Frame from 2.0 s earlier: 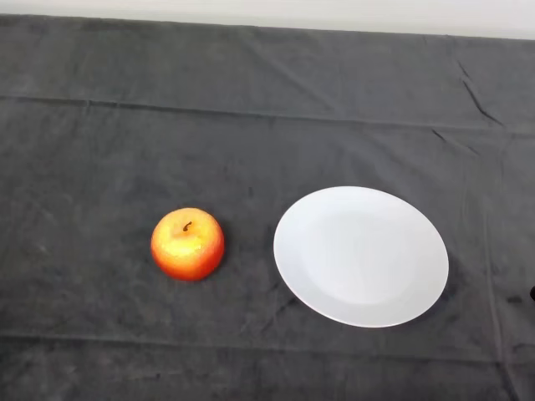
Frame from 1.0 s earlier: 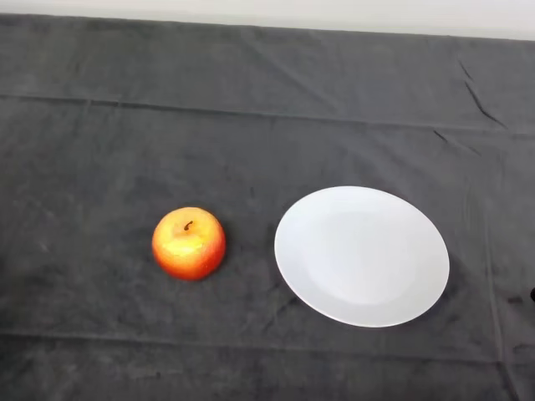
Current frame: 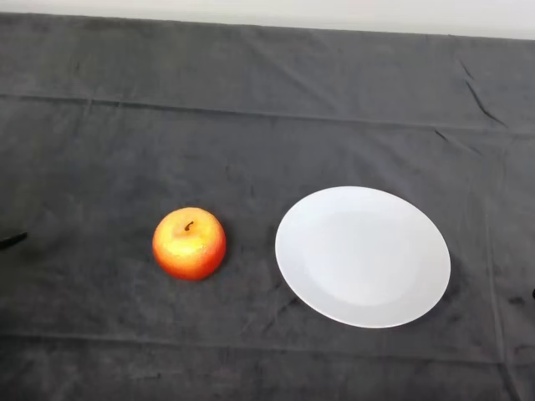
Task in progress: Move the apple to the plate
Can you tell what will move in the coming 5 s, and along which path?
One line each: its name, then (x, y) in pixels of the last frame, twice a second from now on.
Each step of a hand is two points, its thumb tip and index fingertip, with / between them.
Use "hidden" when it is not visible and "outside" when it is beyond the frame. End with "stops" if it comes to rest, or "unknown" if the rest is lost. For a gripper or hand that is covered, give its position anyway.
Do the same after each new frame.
red and yellow apple: (188, 244) (188, 244) (188, 244) (188, 244) (188, 244) (188, 244) (192, 243) (196, 237) (234, 206) (246, 209) (288, 231)
left black robot hand: (26, 235)/(0, 92) (100, 212)/(0, 58) (150, 250)/(17, 86) (189, 275)/(94, 113) (210, 294)/(132, 129) (219, 297)/(155, 140) (229, 279)/(222, 195) (233, 275)/(226, 191) (270, 249)/(268, 155) (278, 253)/(283, 160) (317, 277)/(327, 184)

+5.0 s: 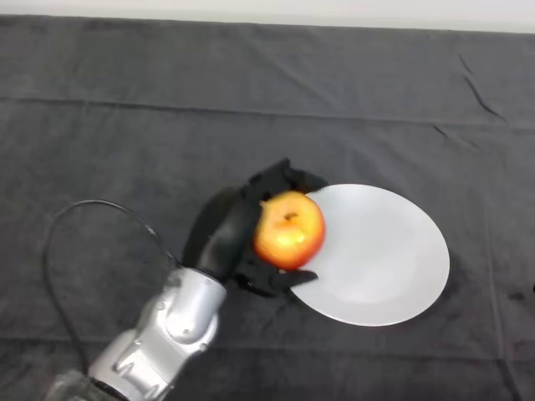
red and yellow apple: (288, 231) (317, 215) (319, 233) (340, 221) (344, 241) (348, 241) (349, 233) (349, 234) stops
left black robot hand: (317, 277)/(327, 184) (342, 263)/(361, 172) (341, 279)/(363, 195) (362, 269)/(385, 184) (363, 288)/(390, 206) (357, 299)/(371, 139) (324, 246)/(312, 77) (236, 165)/(170, 0) (147, 150)/(13, 0) (64, 163)/(0, 0) (39, 170)/(0, 8)

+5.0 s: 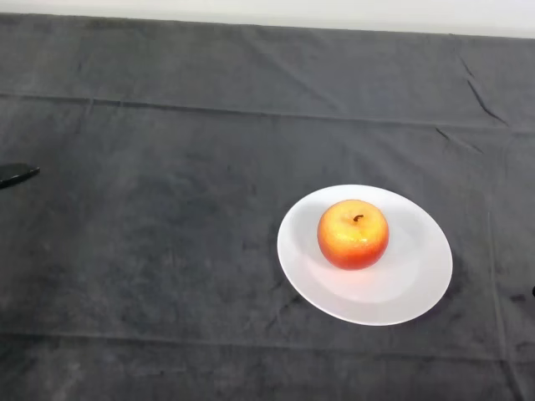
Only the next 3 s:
left black robot hand: (39, 170)/(0, 8) (40, 172)/(0, 11) (46, 177)/(0, 15) (51, 180)/(0, 18) (63, 187)/(0, 25) (60, 187)/(0, 25) (52, 184)/(0, 22)

